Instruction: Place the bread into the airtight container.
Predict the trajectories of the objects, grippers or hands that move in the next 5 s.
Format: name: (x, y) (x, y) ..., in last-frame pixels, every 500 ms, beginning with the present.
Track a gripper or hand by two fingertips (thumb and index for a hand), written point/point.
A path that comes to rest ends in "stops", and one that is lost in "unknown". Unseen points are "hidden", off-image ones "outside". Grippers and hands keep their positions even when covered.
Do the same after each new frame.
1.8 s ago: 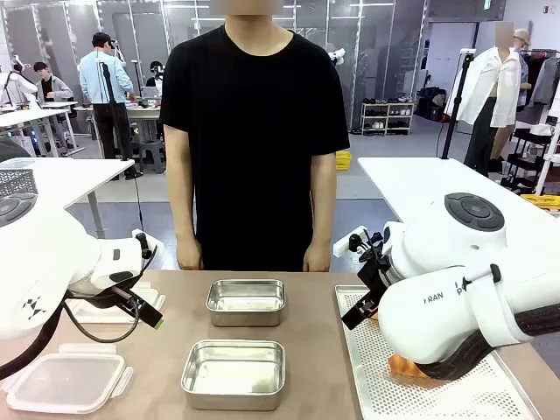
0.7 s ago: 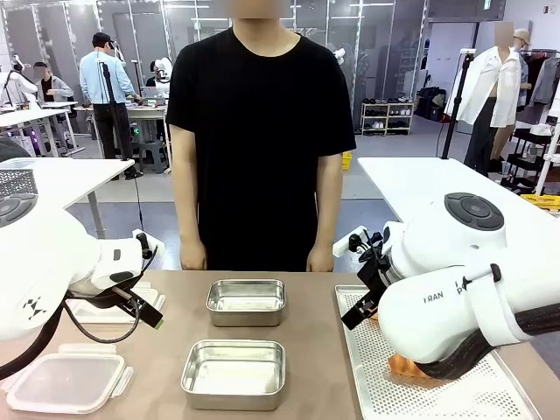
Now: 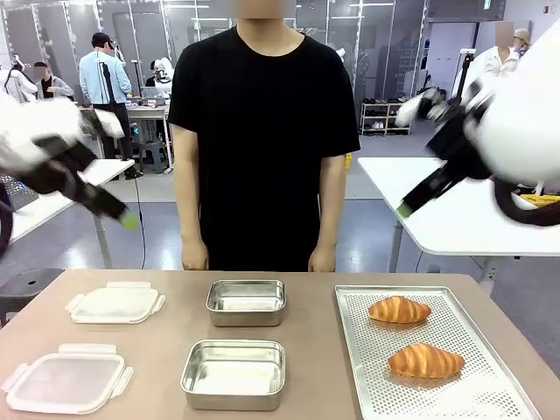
robot's left gripper: (142, 236)/(115, 221) (47, 120)/(19, 115) (9, 99)/outside stops
robot's right gripper: (428, 198)/(398, 218) (531, 131)/(495, 152) outside/(523, 161) outside/(527, 154) (533, 168)/(521, 200) (487, 226)/(496, 262) (436, 300)/(441, 336) (427, 318)/(438, 353) (428, 321)/(439, 356) (430, 326)/(442, 362) (429, 338)/(441, 374)

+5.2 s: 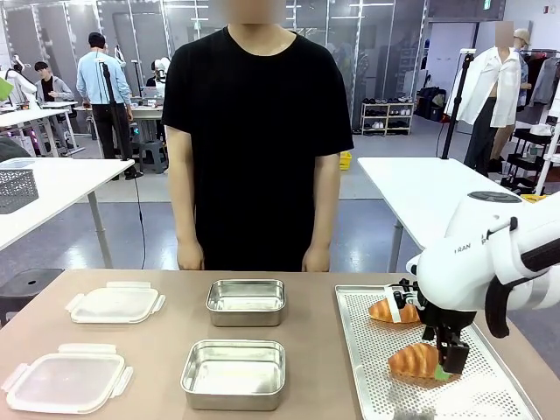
large croissant: (426, 360) (426, 360) (426, 360) (424, 350) (400, 325) (320, 330) (253, 343) (232, 354) (233, 355) (236, 370) (235, 371)
robot's right gripper: (428, 342)/(439, 377) (422, 343)/(432, 377) (421, 354)/(428, 380) (420, 348)/(427, 370) (402, 318)/(411, 341) (315, 323)/(318, 348) (257, 336)/(255, 362) (236, 349)/(230, 373) (239, 343)/(230, 375) (239, 338)/(227, 373) (240, 337)/(230, 372)

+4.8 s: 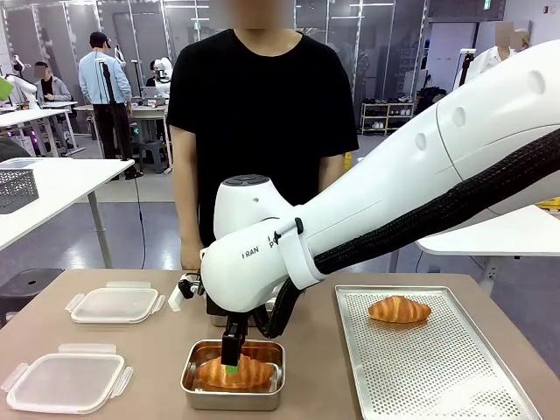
large clear plastic lid: (67, 381) (67, 381) (67, 381) (67, 381) (67, 381) (90, 377) (145, 366) (200, 356) (234, 357) (234, 367) (234, 367)
hand on the left: (206, 270)/(200, 277) (207, 270)/(201, 277) (207, 269)/(201, 277) (209, 268)/(203, 276) (199, 263)/(191, 271) (182, 269)/(169, 279) (185, 299)/(171, 315) (188, 329)/(173, 351) (191, 353)/(173, 379) (206, 349)/(199, 387) (223, 340)/(224, 392)
hand on the right: outside outside outside outside (313, 271)/(319, 279) (316, 281)/(323, 288) (302, 305)/(314, 310) (289, 329)/(304, 332) (278, 355)/(300, 364) (264, 358)/(268, 386) (250, 351)/(239, 392)
robot's right gripper: (242, 337)/(231, 371) (239, 338)/(229, 373) (240, 338)/(229, 373) (251, 310)/(239, 343) (350, 230)/(330, 252) (458, 186)/(425, 203) (492, 227)/(457, 244) (419, 239)/(404, 262) (471, 212)/(454, 233) outside outside

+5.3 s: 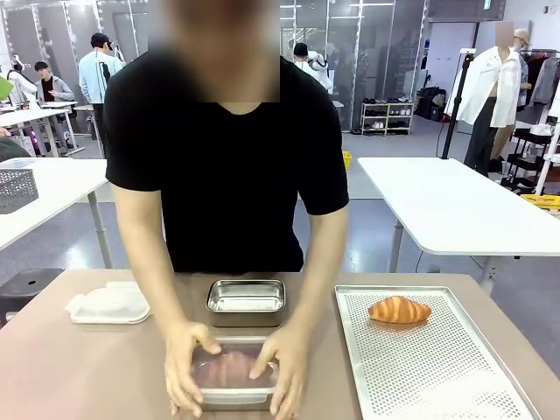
hand on the left: (218, 351)/(200, 401) (178, 324)/(156, 382) (200, 249)/(185, 257) (190, 267)/(185, 273) (215, 261)/(210, 268) (228, 260)/(224, 266) (234, 261)/(230, 267) (235, 261)/(232, 268) (221, 260)/(218, 267) (205, 260)/(202, 267) (200, 261)/(197, 268)
hand on the right: (253, 376)/(274, 411) (286, 341)/(326, 393) (353, 249)/(367, 250) outside (289, 262)/(292, 270) (299, 263)/(303, 270) (317, 265)/(321, 272) (327, 267)/(333, 273) (311, 265)/(316, 272) (295, 265)/(300, 272) (290, 264)/(294, 271)
robot's right gripper: outside outside outside outside outside outside outside outside (461, 251)/(466, 292) (429, 271)/(434, 307) (430, 272)/(435, 308)

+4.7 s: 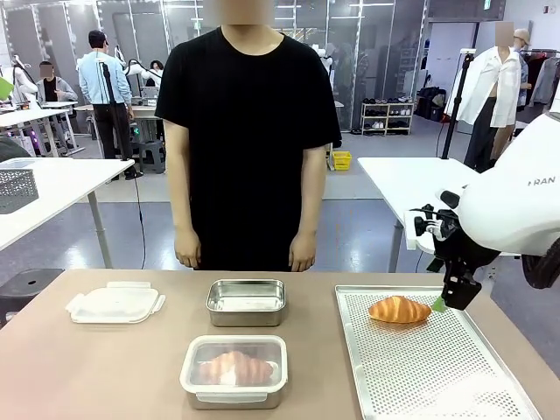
small croissant: (399, 310) (399, 310) (399, 310) (399, 310) (399, 310) (399, 310) (399, 310) (398, 310) (400, 301) (368, 282) (327, 261)
robot's right gripper: (431, 272)/(436, 308) (430, 272)/(435, 308) (417, 272)/(423, 305) (399, 277)/(405, 306) (400, 288)/(408, 314) (396, 293)/(404, 317) (398, 301)/(405, 324) (395, 309)/(400, 325) (395, 303)/(400, 317) (383, 268)/(387, 283) (322, 260)/(322, 275)

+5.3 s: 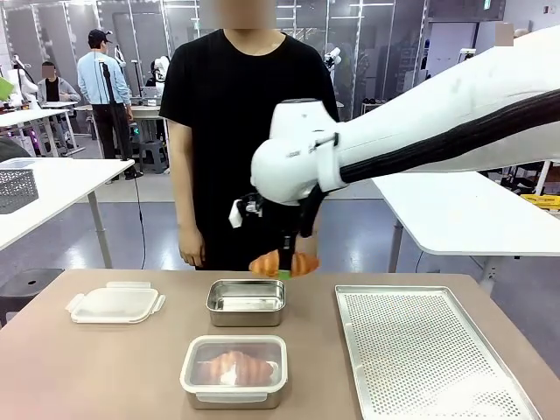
small croissant: (283, 264) (255, 277) (247, 283) (245, 285) (245, 304) stops
hand on the left: (205, 260)/(201, 267) (203, 260)/(200, 267) (203, 261)/(199, 268) (202, 262)/(199, 269) (202, 262)/(199, 269) (202, 262)/(199, 269) (200, 262)/(197, 270) (197, 263)/(193, 270) (191, 264)/(187, 271) (182, 262)/(178, 269) (156, 271)/(144, 276)
hand on the right: (291, 262)/(295, 270) (291, 264)/(294, 271) (290, 265)/(294, 272) (290, 265)/(294, 272) (289, 265)/(294, 272) (288, 265)/(292, 272) (287, 265)/(291, 272) (283, 265)/(288, 272) (280, 265)/(284, 271) stops
robot's right gripper: (285, 263)/(284, 279) (255, 276)/(251, 291) (247, 283)/(243, 297) (249, 281)/(242, 299) (249, 278)/(242, 299) (249, 278)/(242, 299) (249, 278)/(242, 299) (249, 278)/(242, 299) (263, 267)/(255, 286) (338, 220)/(325, 232) (456, 169)/(433, 181)

